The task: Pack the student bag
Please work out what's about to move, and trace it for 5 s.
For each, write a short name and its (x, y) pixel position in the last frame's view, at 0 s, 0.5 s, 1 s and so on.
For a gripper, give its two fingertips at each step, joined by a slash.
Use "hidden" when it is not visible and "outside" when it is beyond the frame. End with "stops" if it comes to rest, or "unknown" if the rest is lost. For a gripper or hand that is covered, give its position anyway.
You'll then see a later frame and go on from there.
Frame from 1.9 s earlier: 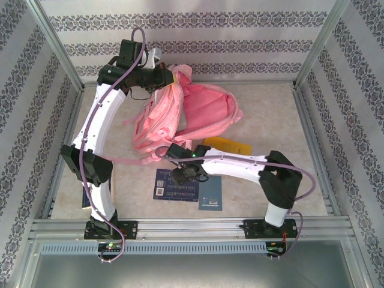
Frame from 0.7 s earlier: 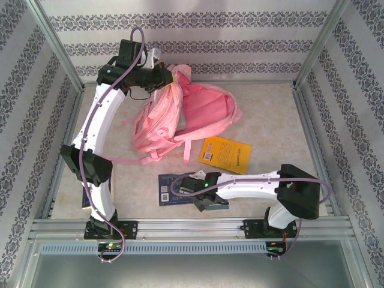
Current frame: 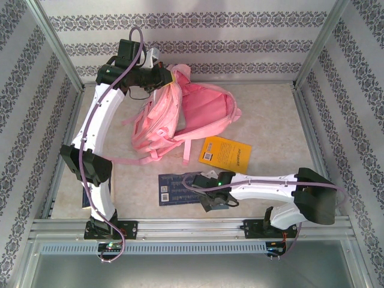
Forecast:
pink backpack: (181, 114) (181, 115) (171, 121) (168, 122) stops
small teal book: (215, 192) (221, 188) (221, 188) (221, 188) (221, 187) (223, 185) (224, 183) stops
robot's left gripper: (172, 80)/(172, 80) (172, 81)/(172, 81) (186, 103)/(194, 101) (210, 148)/(220, 149) (206, 163)/(215, 164) (207, 164)/(216, 165) (208, 170)/(217, 170) stops
robot's right gripper: (209, 202)/(228, 191) (216, 196)/(238, 189) (226, 188)/(239, 190) (226, 202)/(227, 202) (231, 196)/(232, 196) (239, 175)/(246, 178) (238, 189)/(247, 197) (235, 184)/(241, 192) (235, 183)/(240, 189) (237, 182)/(240, 186) (234, 181)/(238, 185)

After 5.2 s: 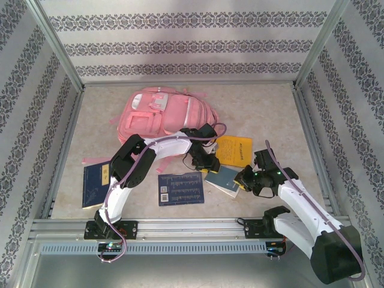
pink backpack: (167, 122) (166, 121) (158, 120) (157, 119) (157, 119) (157, 119) (158, 120) (159, 120) stops
small teal book: (224, 181) (228, 176) (221, 168) (218, 160) (219, 150) (219, 140) (220, 135) (223, 140) (226, 146) (230, 149) (231, 150)
robot's left gripper: (210, 172)/(216, 173) (202, 161)/(212, 160) (196, 167)/(207, 161) (208, 159)/(215, 150) (212, 146)/(213, 144) (212, 131)/(213, 129) (209, 125)/(210, 123) (208, 125)/(209, 124) (196, 123)/(204, 117) (173, 102)/(183, 99) (175, 115)/(183, 112)
robot's right gripper: (235, 181)/(237, 183) (235, 169)/(236, 170) (230, 160)/(231, 160) (231, 157)/(232, 157) (233, 158)/(237, 165) (228, 142)/(232, 159) (224, 130)/(223, 142) (229, 133)/(229, 137) (236, 133)/(236, 135) (239, 148)/(240, 150) (240, 148)/(242, 150)

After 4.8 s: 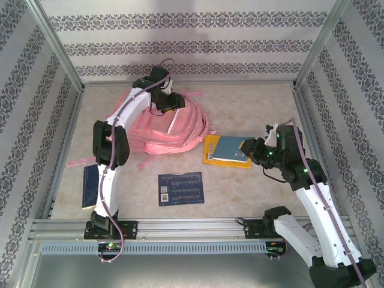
pink backpack: (161, 121) (161, 121) (161, 121) (161, 121) (161, 121) (164, 121) (170, 119) (174, 121) (177, 123) (179, 122) (181, 119)
small teal book: (232, 149) (231, 152) (230, 155) (229, 158) (229, 159) (235, 152) (235, 139) hidden hidden hidden hidden
yellow book: (227, 151) (227, 151) (227, 151) (227, 151) (227, 151) (227, 151) (236, 155) (240, 157) (243, 158) stops
robot's left gripper: (173, 110)/(182, 107) (178, 119)/(182, 118) (179, 117)/(182, 116) (181, 118)/(184, 116) (180, 122)/(185, 121) (182, 114)/(182, 114) (173, 97)/(173, 97) (177, 96)/(177, 96) (180, 94)/(180, 94) (175, 88)/(175, 88) (176, 89)/(176, 89)
robot's right gripper: (240, 147)/(242, 148) (239, 151)/(240, 152) (238, 155)/(239, 157) (237, 156)/(238, 158) (237, 156)/(238, 158) (241, 151)/(243, 152) (241, 137)/(243, 138) (217, 122)/(219, 123) (179, 126)/(181, 128) (174, 116)/(187, 123) (208, 132)/(226, 136)

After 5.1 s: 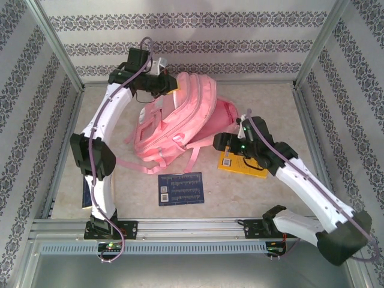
navy book with QR codes: (181, 189) (181, 189) (182, 189) (182, 189) (183, 190) (186, 190) (187, 192) (190, 191) (192, 193) (189, 180) (186, 159)
robot's left gripper: (178, 87)/(178, 87) (177, 93)/(185, 89) (164, 154)/(170, 153) (162, 197)/(167, 196) (165, 203)/(170, 203) (167, 202)/(171, 202) (166, 201)/(171, 201) (167, 197)/(171, 197) (168, 195)/(171, 195) (158, 181)/(170, 179) (150, 174)/(161, 166)
robot's right gripper: (216, 140)/(233, 144) (206, 165)/(223, 163) (188, 165)/(202, 163) (182, 167)/(196, 167) (187, 173)/(199, 173) (192, 177)/(201, 177) (199, 178)/(199, 178) (194, 183)/(205, 182) (198, 185)/(199, 185) (198, 175)/(198, 175) (196, 159)/(196, 159)

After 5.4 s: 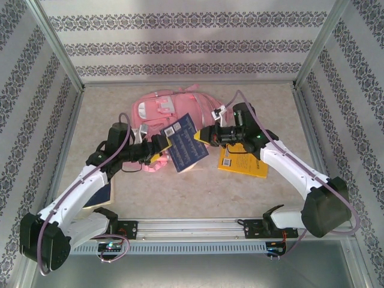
navy book with QR codes: (184, 143) (182, 131) (179, 116) (175, 94) (175, 85) (198, 98) (236, 119) (250, 137) (253, 149) stops
robot's left gripper: (162, 153)/(171, 145) (172, 131)/(175, 123) (173, 118)/(174, 117) (166, 89)/(166, 88) (172, 87)/(172, 86) (174, 90)/(175, 87) (183, 92)/(191, 84) (194, 106)/(201, 100) (196, 111)/(203, 106) (201, 111)/(205, 108) (204, 114)/(208, 111)
robot's right gripper: (196, 137)/(196, 138) (194, 119)/(194, 119) (195, 117)/(197, 122) (192, 101)/(196, 116) (189, 90)/(191, 96) (192, 90)/(193, 91) (244, 114)/(245, 115) (267, 140)/(268, 142) (264, 146)/(265, 147) (260, 150)/(262, 152) (260, 151)/(261, 152)

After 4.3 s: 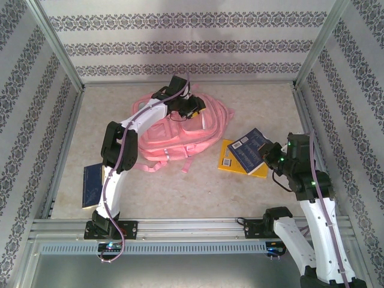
pink backpack: (179, 125) (179, 125) (180, 125) (181, 127) (182, 134) (181, 136) (180, 136) (173, 136) (164, 137) (155, 138) (155, 138)
navy book with QR codes: (250, 151) (252, 150) (253, 149) (246, 143) (224, 134) hidden hidden hidden hidden hidden hidden
yellow book: (243, 158) (243, 158) (243, 158) (247, 163) (254, 173) stops
robot's left gripper: (198, 113)/(204, 109) (204, 113)/(208, 110) (205, 109)/(205, 109) (195, 100)/(196, 100) (183, 110)/(183, 110) (180, 112)/(180, 112) (181, 112)/(181, 112) (173, 109)/(173, 109) (170, 109)/(170, 109) (170, 113)/(180, 111) (192, 137)/(203, 137)
robot's right gripper: (261, 149)/(263, 151) (260, 151)/(261, 152) (260, 151)/(261, 153) (267, 141)/(269, 143) (231, 131)/(232, 132) (211, 131)/(212, 131) (181, 136)/(185, 138) (188, 121)/(204, 126) (236, 140)/(253, 148) (262, 159)/(278, 173) (262, 159)/(276, 175)

